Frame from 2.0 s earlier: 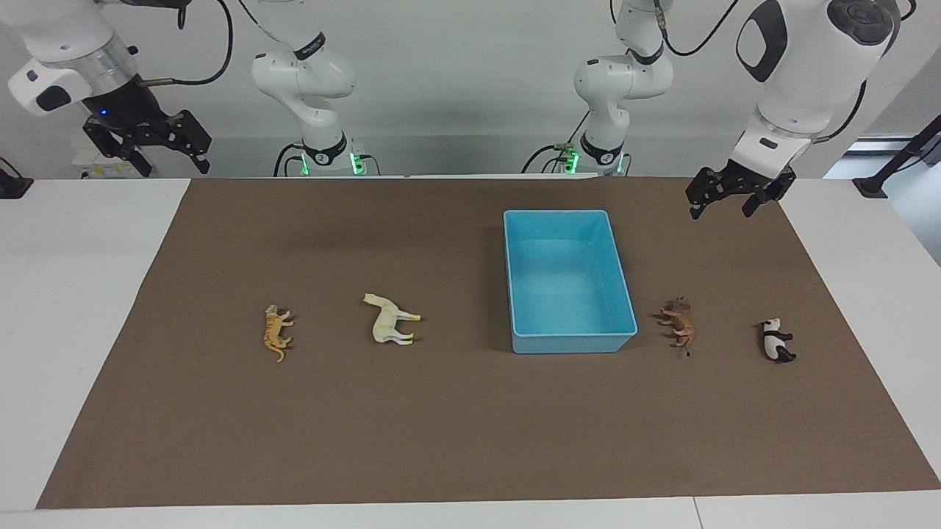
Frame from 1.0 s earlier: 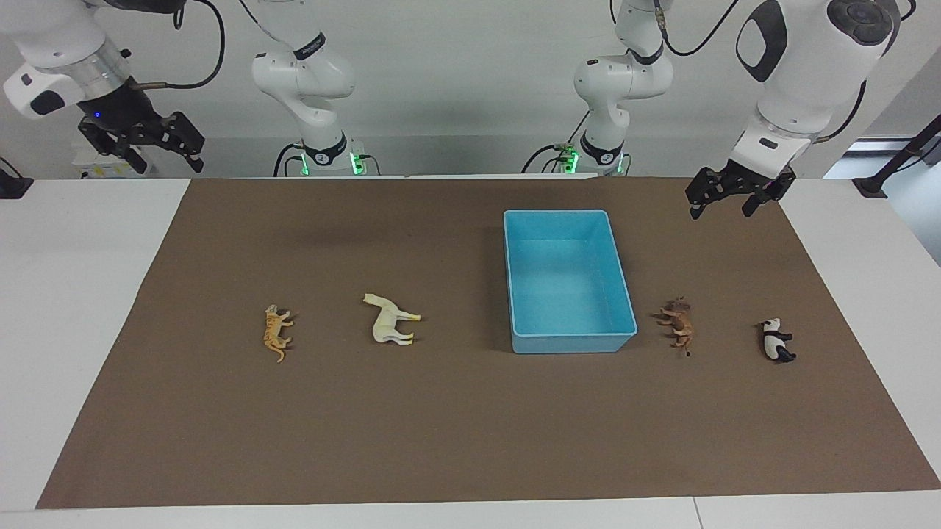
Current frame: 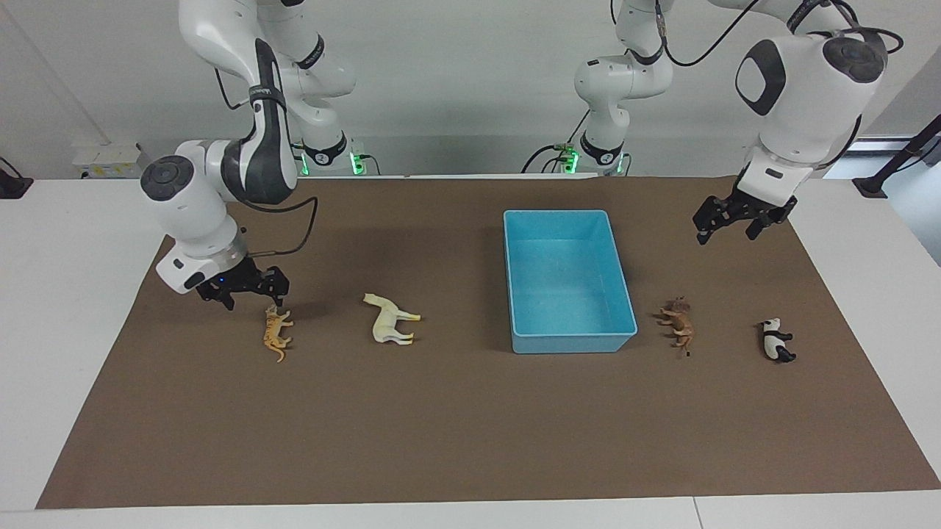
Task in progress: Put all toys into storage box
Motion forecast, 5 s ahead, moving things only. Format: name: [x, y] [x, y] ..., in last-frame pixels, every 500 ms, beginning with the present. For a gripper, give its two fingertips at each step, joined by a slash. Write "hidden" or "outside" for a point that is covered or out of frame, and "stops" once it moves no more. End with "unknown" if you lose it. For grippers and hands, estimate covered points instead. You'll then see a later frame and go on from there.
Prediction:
orange toy tiger: [275, 332] [275, 332] [275, 332] [275, 333] [270, 336] [266, 338] [272, 309] [408, 245] [527, 241] [559, 292] [540, 320]
brown toy lion: [678, 325] [678, 325] [679, 325] [682, 326] [675, 302] [606, 289] [575, 289] stops
robot's left gripper: [705, 242]/[750, 237] [684, 302]/[724, 297] [673, 320]/[710, 314] [677, 325]/[692, 322] [689, 299]/[703, 294] [573, 287]/[587, 281] [590, 278]/[628, 268] [721, 301]/[766, 299] [791, 318]/[838, 318] [771, 337]/[815, 338] [757, 335]/[799, 336]
robot's right gripper: [233, 308]/[278, 305] [246, 329]/[289, 326] [251, 329]/[292, 324] [251, 331]/[293, 328] [261, 332]/[287, 330] [260, 333]/[285, 333] [262, 304]/[290, 304] [401, 229]/[431, 231] [543, 232]/[571, 229] [548, 253]/[588, 252] [482, 264]/[527, 273]

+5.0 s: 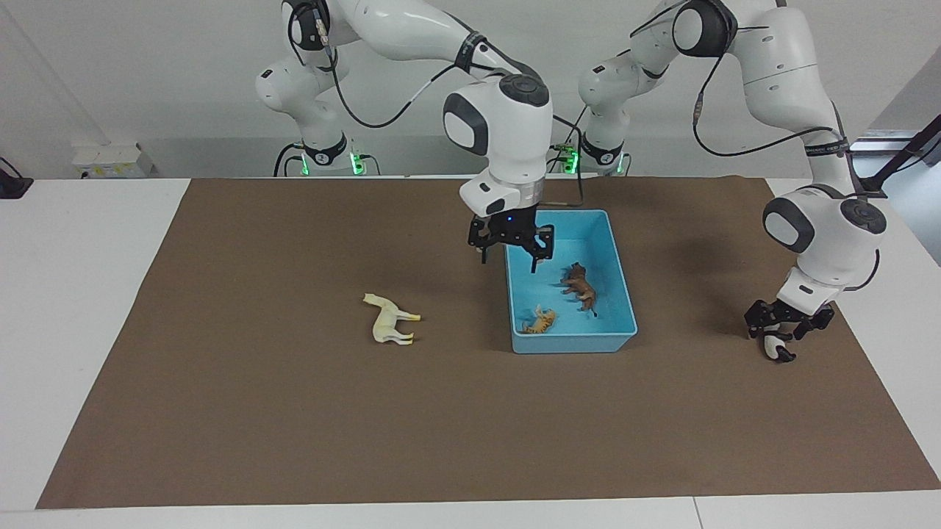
cream toy horse: [390, 319] [390, 319] [390, 319] [389, 320] [389, 322] [399, 315] [440, 254] [568, 230] [567, 292] [560, 310] [560, 310]
black and white toy panda: [776, 341] [775, 342] [752, 335] [661, 309] [575, 287] [556, 289] [554, 282] [554, 282] [555, 279] stops
robot's left gripper: [757, 335]/[799, 335] [766, 338]/[790, 338] [755, 337]/[780, 334] [630, 298]/[653, 290] [560, 281]/[581, 275] [567, 276]/[603, 264] [663, 255]/[707, 245] [674, 213]/[720, 205] [692, 208]/[739, 202] [702, 209]/[749, 204] [703, 209]/[751, 205]
robot's right gripper: [486, 262]/[531, 271] [379, 316]/[423, 329] [361, 324]/[402, 329] [358, 323]/[399, 325] [368, 332]/[398, 332] [383, 327]/[401, 328] [424, 260]/[445, 262] [552, 239]/[573, 237] [548, 253]/[590, 253] [450, 246]/[501, 251] [224, 294]/[282, 294]

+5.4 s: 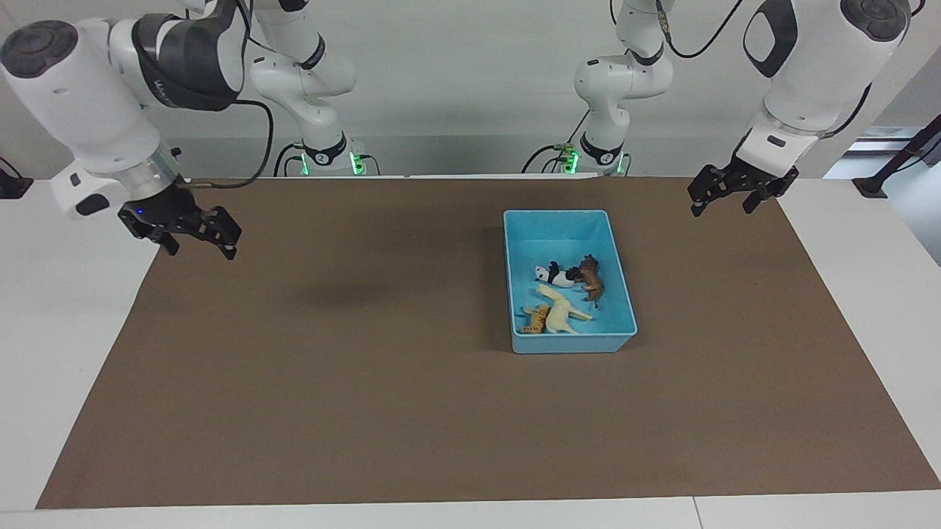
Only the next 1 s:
robot's right gripper: [174, 250]/[228, 255] [147, 175]/[200, 176] [138, 174]/[194, 177]

